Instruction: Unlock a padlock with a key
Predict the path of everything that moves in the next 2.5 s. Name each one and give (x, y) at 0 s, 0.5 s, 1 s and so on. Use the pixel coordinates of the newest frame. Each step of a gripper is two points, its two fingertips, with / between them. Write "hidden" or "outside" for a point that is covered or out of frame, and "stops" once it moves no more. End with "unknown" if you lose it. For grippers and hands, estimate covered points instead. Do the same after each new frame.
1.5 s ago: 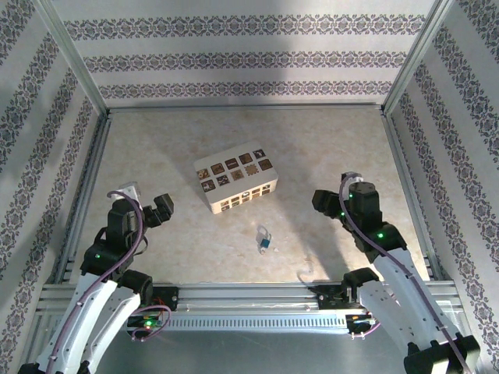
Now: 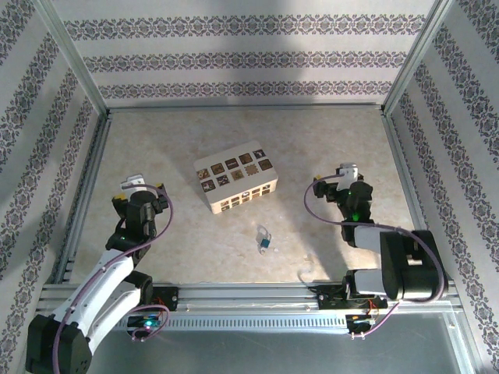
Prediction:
robot's left gripper: (124, 193)/(154, 184) (126, 192)/(155, 185) (134, 187)/(163, 183) (143, 180)/(171, 179) (150, 175)/(177, 175) (148, 169)/(175, 169)

